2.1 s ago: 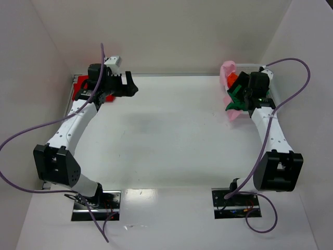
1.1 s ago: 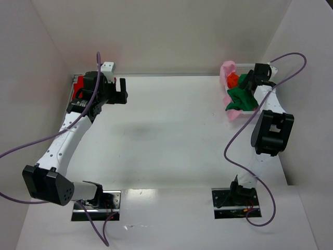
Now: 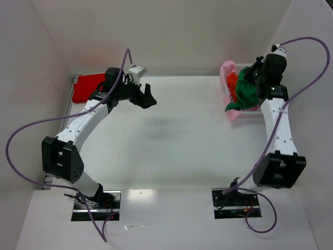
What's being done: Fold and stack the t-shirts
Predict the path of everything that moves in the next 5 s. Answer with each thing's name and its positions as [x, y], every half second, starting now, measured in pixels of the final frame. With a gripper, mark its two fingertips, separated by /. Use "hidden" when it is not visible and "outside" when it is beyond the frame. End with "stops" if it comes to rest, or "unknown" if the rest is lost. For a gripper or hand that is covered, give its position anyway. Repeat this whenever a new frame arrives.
green t-shirt: [245, 91] [228, 88] [217, 86] [198, 86] [165, 80] [165, 98] [163, 122] [158, 146] stops
robot's left gripper: [145, 96]/[157, 102] [188, 97]/[194, 109] [210, 97]/[218, 105] [178, 87]/[178, 87] [140, 74]/[140, 74] [128, 86]/[128, 86] [93, 79]/[93, 79] [141, 111]/[142, 111] [134, 109]/[148, 115] [124, 129]/[140, 130] [127, 140]/[143, 138]
robot's right gripper: [244, 71]/[244, 71] [216, 71]/[216, 71] [219, 48]/[219, 48] [222, 50]/[222, 50] [208, 51]/[208, 51] [205, 82]/[205, 82] [213, 112]/[213, 112] [205, 138]/[213, 144] [204, 123]/[212, 130] [190, 119]/[199, 124] [189, 114]/[199, 119]

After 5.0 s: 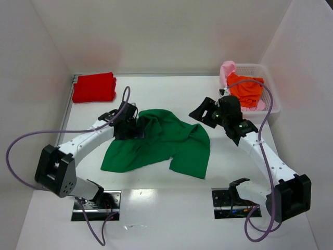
green t-shirt: [159, 144] [159, 145] [159, 145] [159, 145] [159, 145] [159, 145] [157, 144] [151, 141] [150, 140] [146, 139] [141, 138]
robot's left gripper: [127, 139]/[143, 138] [132, 147]/[148, 145] [126, 143]/[140, 134] [126, 142]/[136, 134] [128, 138]/[135, 133] [131, 136]/[131, 136] [118, 116]/[118, 116] [108, 104]/[108, 104] [100, 106]/[100, 106] [91, 102]/[91, 102] [87, 98]/[87, 98]
robot's right gripper: [190, 114]/[199, 119] [189, 112]/[198, 117] [189, 109]/[199, 114] [190, 109]/[200, 114] [190, 109]/[200, 114] [190, 109]/[200, 114] [190, 109]/[199, 114] [174, 122]/[185, 124] [166, 133]/[177, 134] [160, 129]/[171, 129] [158, 128]/[168, 129]

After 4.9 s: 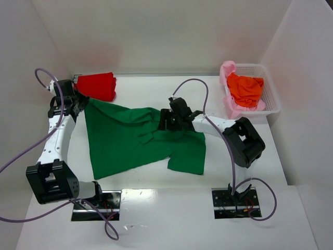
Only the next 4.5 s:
green t-shirt: [141, 138] [141, 138] [141, 139] [140, 139] [139, 138] [140, 137] [142, 135] [146, 130] [155, 116] [164, 103]
robot's left gripper: [87, 99]/[87, 99] [89, 98]/[89, 98] [90, 100]/[90, 100] [90, 100]/[90, 100] [90, 101]/[90, 101] [90, 101]/[90, 101] [90, 101]/[90, 101] [86, 80]/[86, 80] [80, 65]/[80, 65] [55, 75]/[55, 75]
robot's right gripper: [158, 129]/[168, 129] [143, 139]/[154, 137] [141, 141]/[152, 138] [140, 143]/[149, 140] [144, 141]/[144, 141] [147, 127]/[147, 127] [170, 110]/[170, 110] [192, 71]/[192, 71] [213, 45]/[213, 45] [270, 55]/[270, 55]

